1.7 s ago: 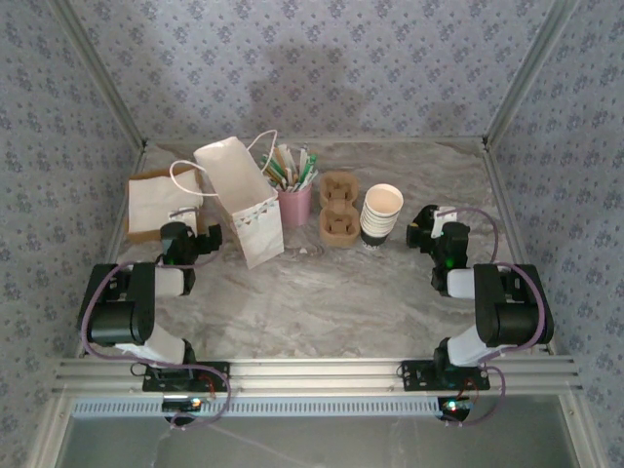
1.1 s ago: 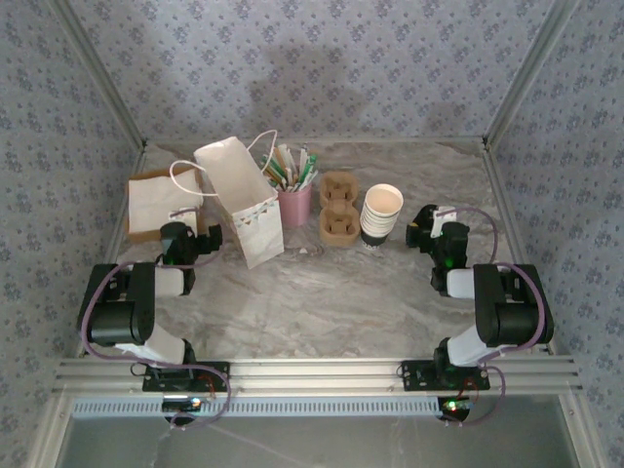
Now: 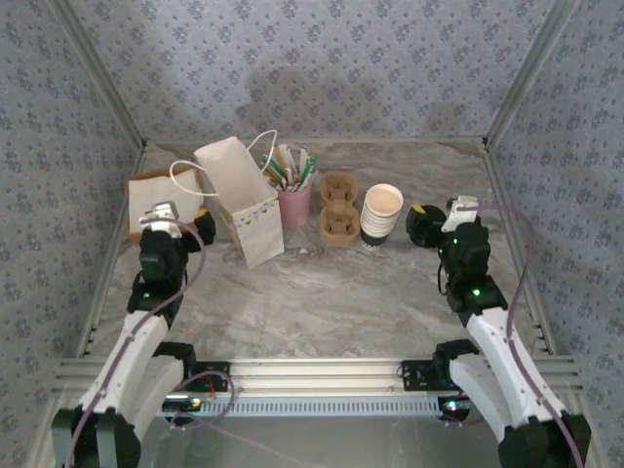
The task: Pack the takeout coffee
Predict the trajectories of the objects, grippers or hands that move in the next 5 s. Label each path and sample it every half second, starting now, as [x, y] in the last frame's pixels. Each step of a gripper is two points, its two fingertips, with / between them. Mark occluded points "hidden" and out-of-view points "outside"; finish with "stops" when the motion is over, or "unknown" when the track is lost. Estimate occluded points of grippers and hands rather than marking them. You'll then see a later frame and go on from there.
robot's left gripper: [166, 220]/[202, 211] [176, 237]/[205, 229] [198, 242]/[221, 229] [280, 225]/[306, 226] [320, 217]/[335, 215] [335, 212]/[346, 209] [341, 211]/[353, 208] [345, 213]/[356, 209] [350, 208]/[361, 203] stops
robot's right gripper: [417, 207]/[454, 211] [417, 229]/[450, 237] [413, 224]/[440, 234] [411, 206]/[437, 213] [404, 194]/[423, 197] [400, 196]/[412, 197] [399, 199]/[407, 199] [401, 199]/[403, 199] [400, 197]/[400, 197] stops

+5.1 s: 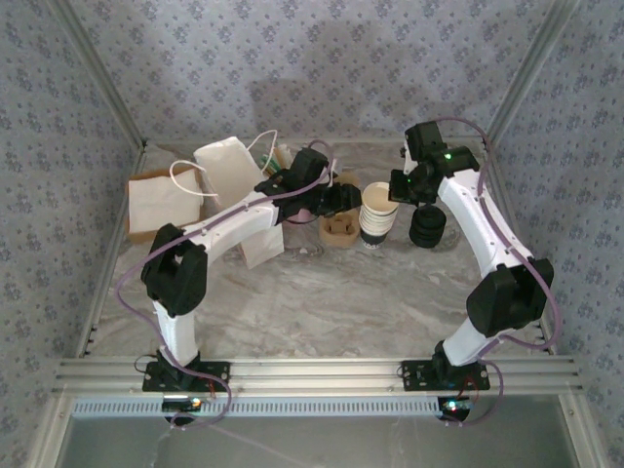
paper cup: [379, 204] [380, 199] [381, 194] [383, 188] [391, 189] [376, 240] [354, 281] [341, 283] stops
robot's left gripper: [352, 207]/[362, 203] [352, 206]/[362, 202] [350, 209]/[361, 204] [350, 210]/[361, 205] [339, 208]/[357, 201] [304, 214]/[331, 211] [297, 231]/[326, 230] [300, 234]/[330, 233] [302, 234]/[332, 233] [330, 213]/[358, 215] [358, 214]/[368, 215]
robot's right gripper: [397, 197]/[398, 197] [398, 196]/[398, 196] [398, 196]/[399, 196] [403, 182]/[403, 182] [419, 177]/[420, 177] [399, 231]/[400, 231] [372, 269]/[373, 269] [355, 272]/[361, 272] [355, 272]/[379, 269] [397, 236]/[436, 244] [424, 212]/[461, 225]

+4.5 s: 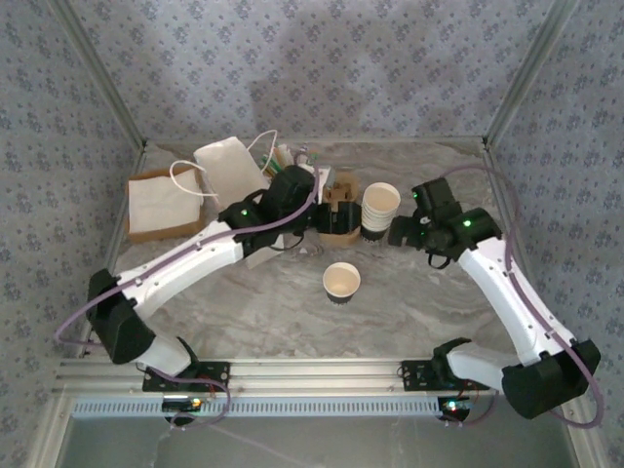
black cup lid: hidden [429, 217] [429, 217] [429, 217] [429, 217] [429, 217] [428, 216] [428, 214] [430, 213] [432, 204] [420, 215]
robot's left gripper: [330, 213]/[359, 214] [358, 214]/[368, 215] [366, 241]/[370, 242] [367, 245]/[371, 246] [368, 242]/[371, 242] [362, 254]/[365, 254] [362, 249]/[365, 249] [361, 249]/[364, 250] [361, 249]/[364, 250] [356, 247]/[362, 248] [333, 238]/[360, 241]
robot's right gripper: [398, 235]/[437, 243] [424, 212]/[461, 225] [426, 208]/[462, 221] [423, 206]/[457, 215] [419, 209]/[451, 216] [416, 212]/[446, 217] [417, 214]/[443, 218] [418, 213]/[442, 218] [419, 210]/[444, 215] [424, 202]/[450, 206] [418, 206]/[446, 209]

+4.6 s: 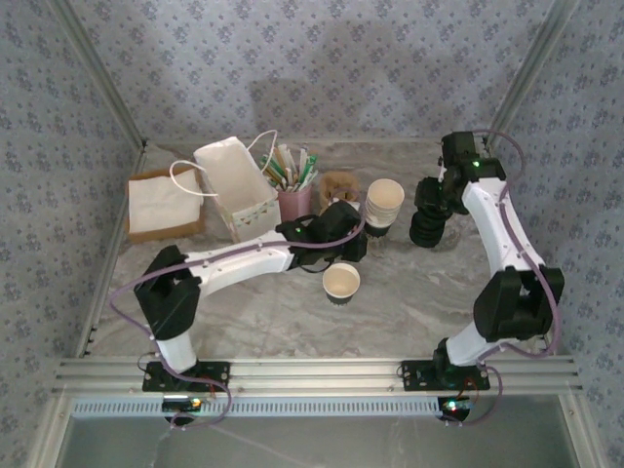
black cup lid: [432, 202] [417, 219] [397, 237] [367, 256] [343, 273] [341, 275] stops
robot's left gripper: [355, 245]/[362, 246] [326, 238]/[357, 242] [280, 252]/[312, 258] [265, 277]/[296, 281] [263, 278]/[295, 282] [266, 277]/[297, 281] [267, 276]/[299, 280] [267, 276]/[298, 281] [268, 276]/[299, 280] [270, 277]/[299, 281] [278, 281]/[296, 283]
robot's right gripper: [423, 201]/[450, 206] [417, 209]/[445, 212] [384, 247]/[411, 244] [342, 271]/[367, 263] [337, 274]/[362, 264] [332, 277]/[357, 268] [331, 281]/[356, 271] stops

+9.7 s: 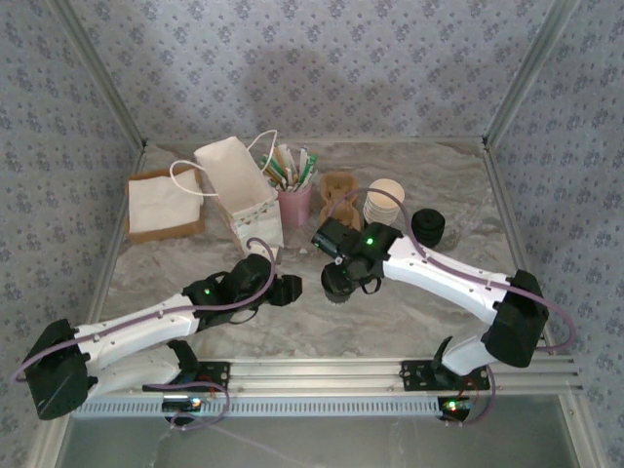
paper cup: [339, 282] [339, 282] [339, 282] [339, 282] [336, 283] [333, 283] [327, 284] stops
black cup lid: [339, 278] [339, 278] [339, 278] [339, 278] [339, 277] [338, 276] [331, 277] [324, 279] stops
robot's left gripper: [282, 281]/[299, 282] [282, 281]/[299, 282] [282, 280]/[299, 282] [268, 274]/[295, 276] [259, 273]/[290, 274] [259, 275]/[289, 276] [259, 275]/[289, 276] [257, 275]/[288, 276] stops
robot's right gripper: [340, 282]/[350, 278] [339, 282]/[350, 278] [335, 281]/[349, 275] [319, 279]/[355, 263] [320, 285]/[354, 271] [319, 285]/[353, 271] [313, 285]/[347, 268] [311, 284]/[345, 267] [305, 286]/[338, 270] stops

